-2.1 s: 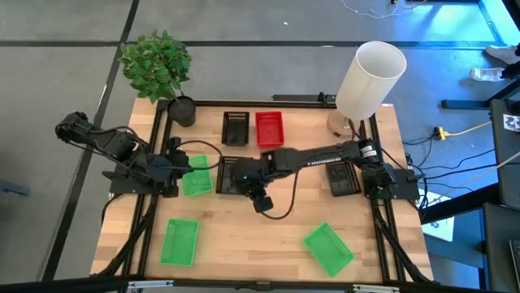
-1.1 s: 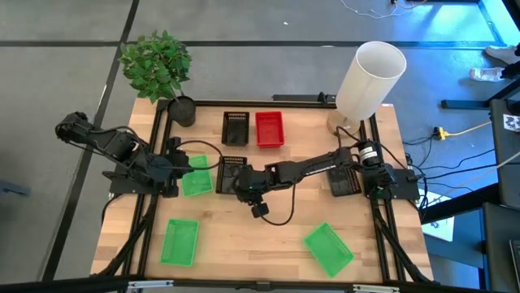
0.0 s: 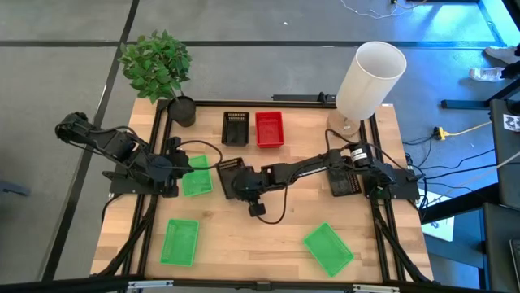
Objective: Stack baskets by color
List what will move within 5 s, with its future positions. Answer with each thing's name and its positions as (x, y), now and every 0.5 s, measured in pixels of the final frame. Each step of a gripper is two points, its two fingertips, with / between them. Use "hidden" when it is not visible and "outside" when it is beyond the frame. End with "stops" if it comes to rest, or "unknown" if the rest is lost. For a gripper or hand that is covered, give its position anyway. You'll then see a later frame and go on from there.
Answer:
black plastic basket: (233, 177) (232, 155) (231, 133) (235, 114) (236, 119) (236, 120) (236, 122) (236, 127) stops
robot's right gripper: (241, 196)/(241, 196) (238, 184)/(238, 184) (235, 154)/(235, 154) (236, 134)/(236, 134) (239, 137)/(239, 137) (238, 137)/(238, 137) (237, 139)/(237, 137) (233, 137)/(233, 134) (229, 138)/(229, 138) (235, 139)/(235, 139) (239, 144)/(239, 144)

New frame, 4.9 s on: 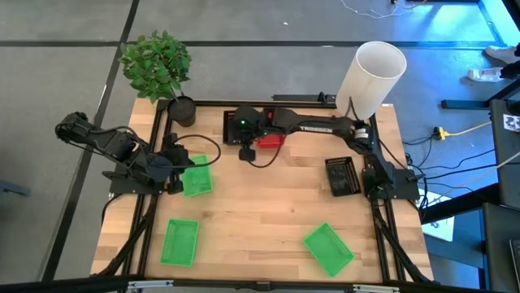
black plastic basket: (343, 176) (343, 176) (343, 176) (343, 176) (343, 176) (342, 176) (342, 176) (314, 168) (287, 174) (260, 180) (243, 183)
robot's right gripper: (234, 140)/(234, 140) (273, 151)/(273, 151) (305, 170)/(305, 170) (336, 183)/(337, 182) (330, 181)/(335, 177) (326, 181)/(332, 177) (325, 178)/(328, 176) (302, 177)/(302, 176) (269, 186)/(269, 186) (255, 193)/(255, 193) (255, 194)/(254, 193)

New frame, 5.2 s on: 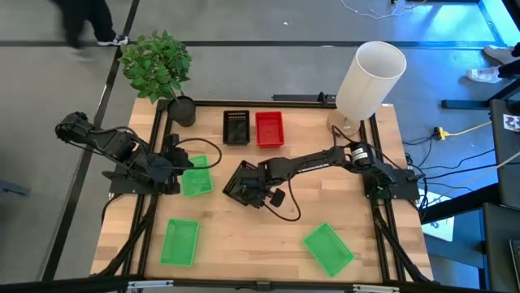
robot's left gripper: (194, 166)/(194, 166) (194, 166)/(194, 166) (194, 166)/(194, 166) (194, 166)/(194, 166) (194, 166)/(194, 166) (195, 174)/(195, 174) (204, 175)/(204, 175) (212, 180)/(212, 180) (215, 175)/(215, 175) (218, 177)/(218, 177) (217, 170)/(222, 176)
robot's right gripper: (254, 194)/(253, 193) (247, 194)/(246, 193) (248, 191)/(247, 190) (247, 188)/(245, 186) (246, 184)/(242, 179) (259, 174)/(259, 167) (282, 157)/(284, 150) (297, 158)/(300, 152) stops

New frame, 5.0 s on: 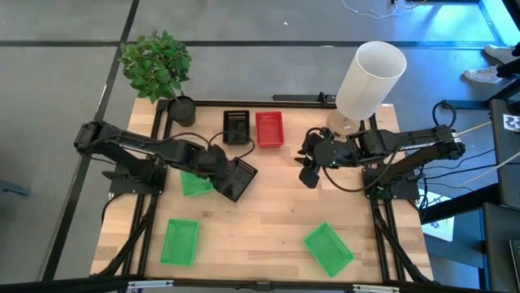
black plastic basket: (236, 179) (236, 179) (236, 179) (236, 179) (237, 169) (238, 157) (238, 139) (238, 125) stops
robot's left gripper: (217, 170)/(222, 176) (225, 167)/(230, 173) (225, 169)/(231, 175) (228, 171)/(232, 175) (232, 171)/(232, 171) (233, 141)/(233, 141) (229, 120)/(229, 120) stops

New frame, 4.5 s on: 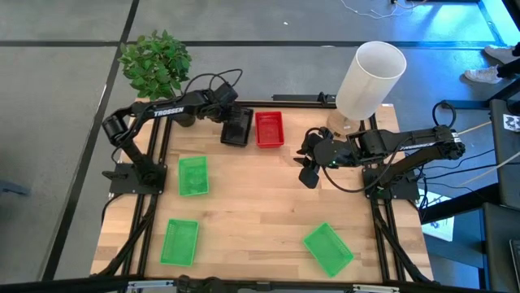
robot's left gripper: (227, 117)/(227, 117) (227, 119)/(229, 119) (223, 109)/(226, 109) (235, 100)/(236, 100) (237, 110)/(237, 110) (242, 108)/(242, 108) (235, 154)/(235, 154) (241, 154)/(241, 154) (244, 138)/(244, 138) (232, 161)/(232, 161) (191, 183)/(191, 183)
robot's right gripper: (294, 159)/(297, 153) (294, 159)/(297, 153) (294, 159)/(297, 153) (294, 155)/(297, 149) (294, 155)/(297, 149) (294, 155)/(297, 149) (293, 158)/(296, 151) (293, 158)/(296, 151) (293, 158)/(296, 151) (293, 164)/(294, 156) (275, 178)/(274, 170)

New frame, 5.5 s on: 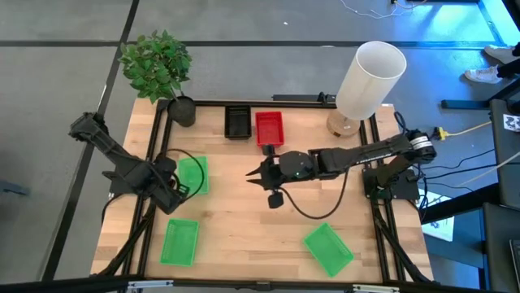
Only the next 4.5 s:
green plastic basket: (193, 176) (193, 176) (195, 174) (206, 168) (209, 167) (210, 168) (213, 168) (221, 172) stops
robot's left gripper: (169, 185)/(169, 185) (170, 193)/(170, 193) (177, 183)/(177, 183) (193, 179)/(193, 179) (191, 168)/(191, 168) (211, 162)/(211, 162) (224, 169)/(224, 169) (238, 181)/(238, 181) (240, 174)/(240, 174) (223, 173)/(223, 173)
robot's right gripper: (247, 181)/(246, 176) (246, 179)/(246, 178) (246, 177)/(246, 177) (247, 176)/(247, 176) (248, 176)/(248, 176) (248, 172)/(248, 172) (248, 172)/(248, 171) (248, 172)/(248, 172) (250, 174)/(250, 174) (271, 185)/(271, 182)

